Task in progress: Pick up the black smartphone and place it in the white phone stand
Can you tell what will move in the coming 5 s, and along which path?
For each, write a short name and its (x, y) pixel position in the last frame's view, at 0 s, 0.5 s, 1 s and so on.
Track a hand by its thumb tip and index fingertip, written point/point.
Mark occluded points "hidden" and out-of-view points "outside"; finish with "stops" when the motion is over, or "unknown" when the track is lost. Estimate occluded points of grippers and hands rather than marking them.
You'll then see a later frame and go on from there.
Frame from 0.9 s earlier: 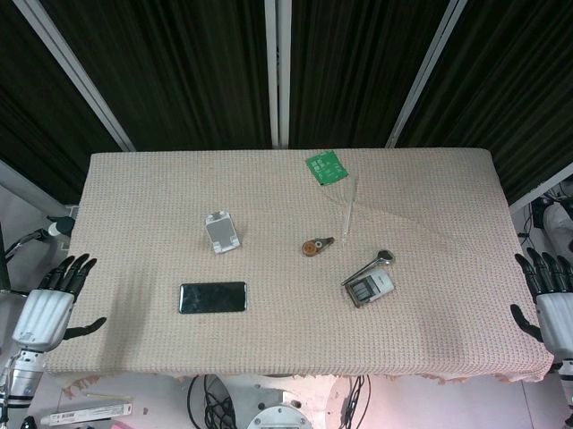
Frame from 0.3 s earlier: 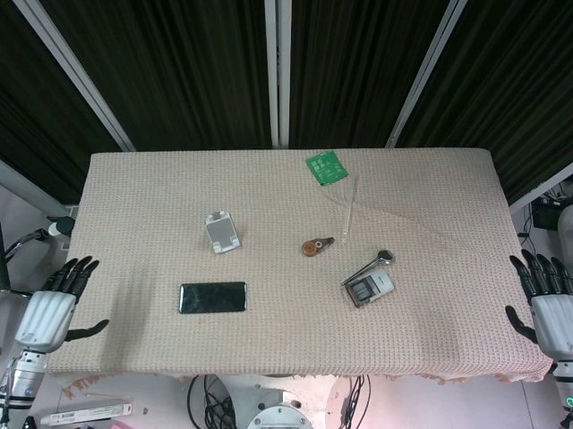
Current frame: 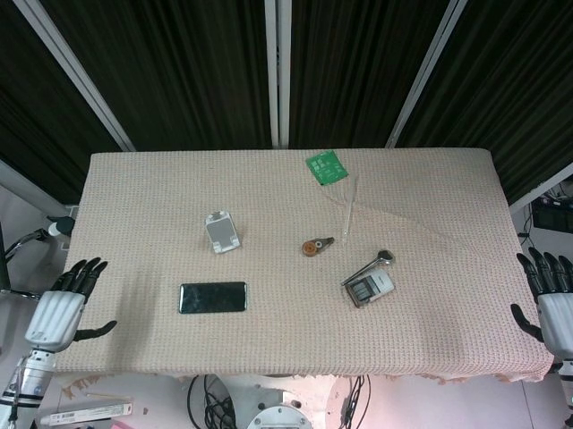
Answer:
black smartphone: (213, 298) (213, 298) (213, 298) (213, 298) (213, 298) (213, 297) (213, 297) (210, 295) (209, 292) (197, 283) (185, 256)
left robot hand: (116, 323)/(107, 263) (168, 326)/(169, 266) (208, 325)/(213, 268) (207, 322)/(216, 275) (213, 317)/(220, 274) (213, 315)/(218, 276) (212, 312)/(215, 279) (208, 310)/(214, 277) (205, 308)/(212, 274) (192, 300)/(201, 265) (169, 256)/(182, 232)
right robot hand: (513, 305)/(518, 254) (513, 296)/(517, 245) (527, 296)/(536, 243) (528, 295)/(537, 242) (526, 295)/(533, 243) (526, 294)/(534, 242) (526, 295)/(533, 243) (527, 294)/(533, 243) (527, 294)/(532, 244) (531, 295)/(537, 244) (535, 296)/(542, 245)

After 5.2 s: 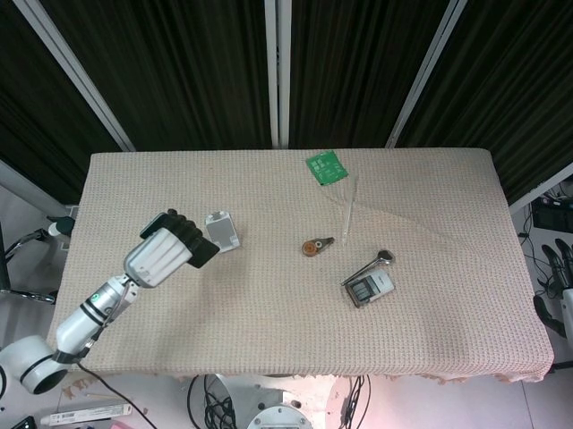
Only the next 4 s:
black smartphone: (180, 240) (204, 225) (223, 224) stops
left robot hand: (158, 229)/(173, 212) (187, 221)/(215, 194) (205, 221)/(236, 196) (205, 221)/(236, 198) (199, 223)/(227, 200) (197, 222)/(226, 199) (195, 221)/(226, 195) (190, 215)/(219, 194) (183, 192)/(201, 197)
right robot hand: (536, 297)/(543, 246) (539, 300)/(547, 249) (534, 299)/(542, 248) (536, 299)/(544, 248) (534, 298)/(542, 248) (534, 298)/(543, 247) (540, 297)/(548, 246) (543, 297)/(553, 246) (553, 299)/(565, 248)

